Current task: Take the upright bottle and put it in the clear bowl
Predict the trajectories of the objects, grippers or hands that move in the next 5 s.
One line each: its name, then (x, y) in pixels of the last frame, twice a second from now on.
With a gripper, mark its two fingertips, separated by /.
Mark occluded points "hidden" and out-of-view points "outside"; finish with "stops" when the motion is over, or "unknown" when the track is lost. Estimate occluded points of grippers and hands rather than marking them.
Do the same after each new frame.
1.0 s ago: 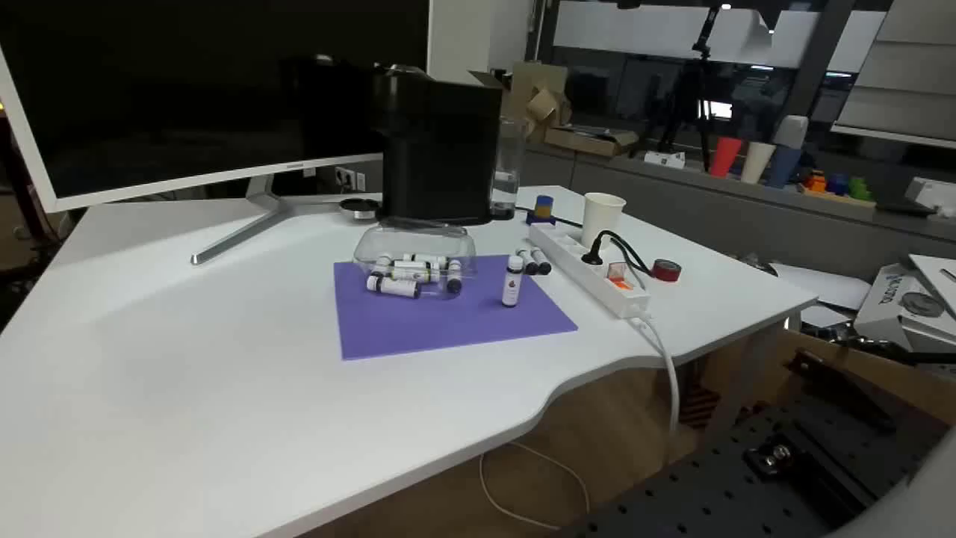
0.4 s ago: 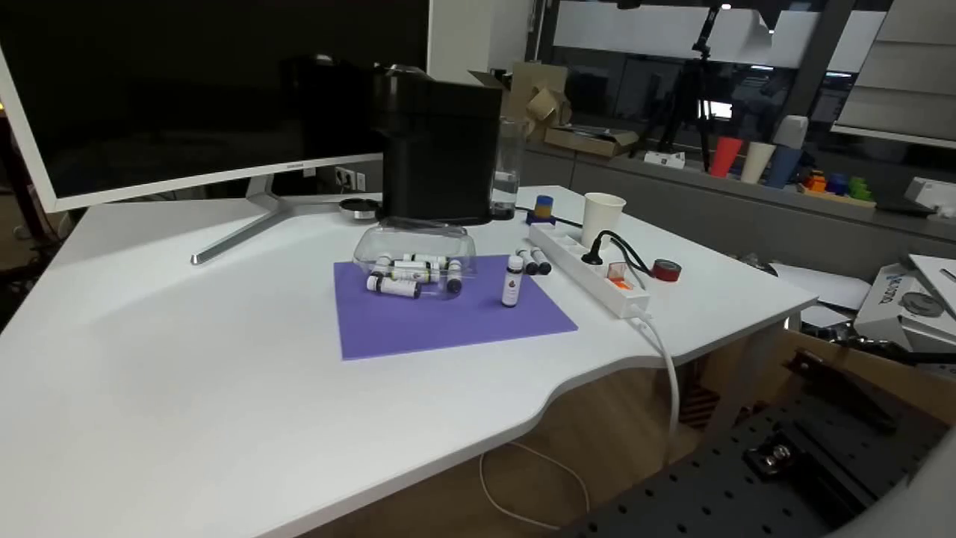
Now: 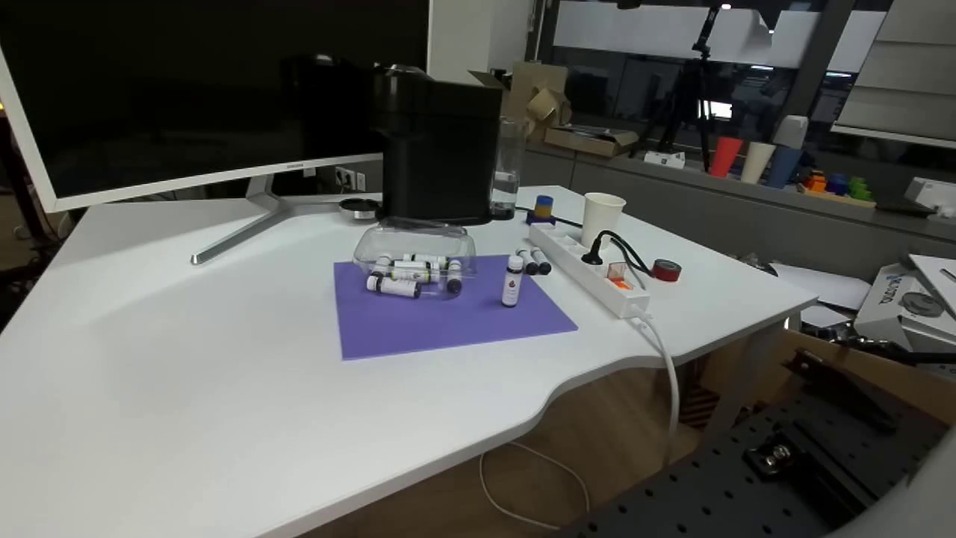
small white bottle: (512, 281) (512, 281) (512, 281) (512, 281) (512, 281) (512, 281) (512, 281) (515, 279) (502, 238) (475, 184) (461, 187)
black two-finger gripper: outside outside (496, 106)/(565, 108) (494, 137)/(560, 137) (491, 189)/(552, 185) (488, 241)/(545, 233) (494, 265)/(543, 256) (510, 276)/(536, 268) (496, 237)/(515, 233) (471, 181)/(490, 179) (455, 184)/(475, 181)

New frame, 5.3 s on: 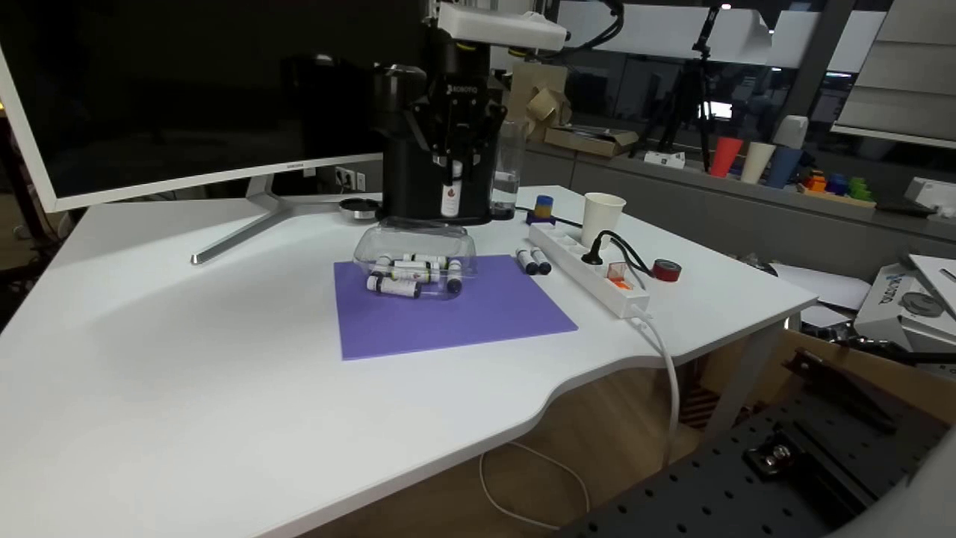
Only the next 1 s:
small white bottle: (453, 188) (452, 228) (450, 256)
black two-finger gripper: (447, 185)/(466, 182) (441, 203)/(476, 199) (423, 196)/(483, 193)

